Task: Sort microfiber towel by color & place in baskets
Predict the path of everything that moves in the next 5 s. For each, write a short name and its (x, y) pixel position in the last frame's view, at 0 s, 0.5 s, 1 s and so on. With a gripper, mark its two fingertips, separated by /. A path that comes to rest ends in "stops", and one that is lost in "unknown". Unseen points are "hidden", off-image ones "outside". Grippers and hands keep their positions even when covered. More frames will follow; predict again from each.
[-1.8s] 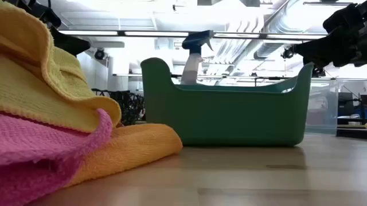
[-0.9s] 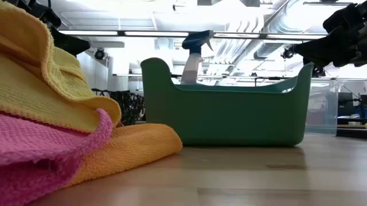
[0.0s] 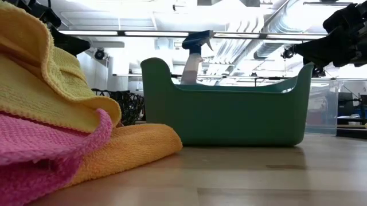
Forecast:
pink microfiber towel: hidden hidden hidden hidden hidden hidden hidden hidden hidden (294, 6) (287, 30)
robot's right gripper: (295, 51)/(295, 51) (295, 51)/(295, 51) (295, 51)/(295, 51) (291, 29)/(291, 29) outside outside outside outside outside outside outside

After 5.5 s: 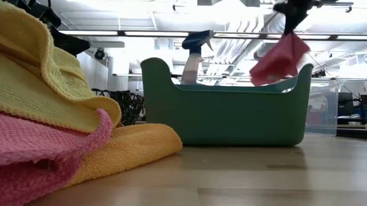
pink microfiber towel: (280, 61) (292, 93) (301, 112) stops
yellow microfiber towel: (43, 77) (43, 77) (43, 77) (43, 77) (43, 77) (43, 77) (43, 77) (43, 77) (43, 77) (43, 86) (40, 90)
robot's left gripper: (89, 45)/(89, 45) (89, 45)/(89, 45) (89, 45)/(89, 45) (89, 45)/(89, 45) (89, 45)/(89, 45) (89, 24)/(89, 24) outside outside (148, 35)/(92, 7) (138, 137)/(61, 129) (61, 143)/(47, 142)
robot's right gripper: (285, 36)/(285, 36) (286, 72)/(286, 72) (290, 83)/(296, 84) (259, 37)/(270, 50) outside outside outside/(292, 8) outside/(309, 13) outside/(315, 13) outside/(313, 13) outside/(311, 13)

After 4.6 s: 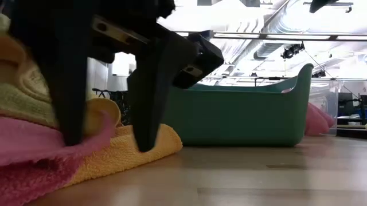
pink microfiber towel: (42, 154) (46, 156) (173, 77) (207, 22) (210, 12) (193, 16) (203, 11) (208, 5) (242, 5) (297, 19) (309, 47)
yellow microfiber towel: (43, 89) (39, 90) (114, 75) (201, 106) (221, 119) stops
orange microfiber towel: (100, 156) (100, 156) (87, 161) (81, 164) stops
robot's left gripper: (146, 145)/(78, 139) (46, 144)/(43, 144) outside outside outside outside outside outside outside outside outside
robot's right gripper: outside/(313, 13) outside/(309, 13) outside/(302, 8) outside outside outside outside outside outside outside (261, 17)/(261, 17)

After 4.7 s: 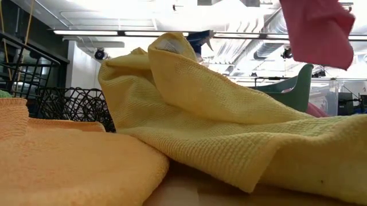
pink microfiber towel: (318, 29) (304, 59) (290, 89) (298, 102) (298, 104) (296, 103) (292, 85) (298, 98) stops
robot's left gripper: outside outside outside outside outside outside outside outside outside (111, 55)/(107, 41) (132, 83)/(135, 77)
robot's right gripper: outside (259, 42)/(259, 42) (267, 84)/(267, 84) (279, 104)/(279, 104) (288, 116)/(289, 116) (287, 93)/(292, 95) (286, 66)/(293, 74) (270, 48)/(277, 61) outside/(299, 16) outside/(316, 7) outside/(310, 8)

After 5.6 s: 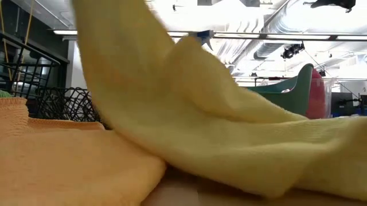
yellow microfiber towel: (198, 108) (119, 49) (94, 62) (81, 93) (85, 103) (89, 113) stops
robot's left gripper: outside outside (95, 21)/(95, 21) (113, 56)/(113, 56) (118, 79)/(120, 78) (135, 55)/(139, 47) (154, 82)/(151, 84) (164, 103)/(159, 109) (161, 111)/(155, 118) (157, 109)/(157, 110) (164, 36)/(164, 36)
robot's right gripper: outside/(310, 8) outside/(310, 9) outside/(308, 11) outside/(298, 9) outside/(288, 14) outside/(289, 14) (282, 2)/(290, 18) (286, 5)/(294, 20) stops

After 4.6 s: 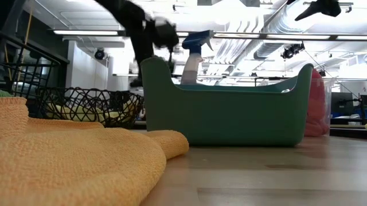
yellow microfiber towel: hidden (168, 74) (134, 43) (110, 67) (104, 94) (108, 95) (106, 99) (102, 106) (101, 109) stops
robot's left gripper: (159, 98)/(159, 98) (163, 29)/(163, 29) outside (110, 19)/(110, 19) (88, 86)/(88, 86) (96, 77)/(100, 77) (87, 68)/(95, 64) (104, 39)/(111, 25) (120, 17)/outside (125, 7)/outside outside
robot's right gripper: (286, 5)/(294, 20) (286, 5)/(294, 20) (283, 4)/(291, 18) (283, 5)/(291, 19) (283, 6)/(291, 20) (280, 9)/(289, 22) (281, 12)/(288, 26) (350, 6)/(361, 29) outside outside outside

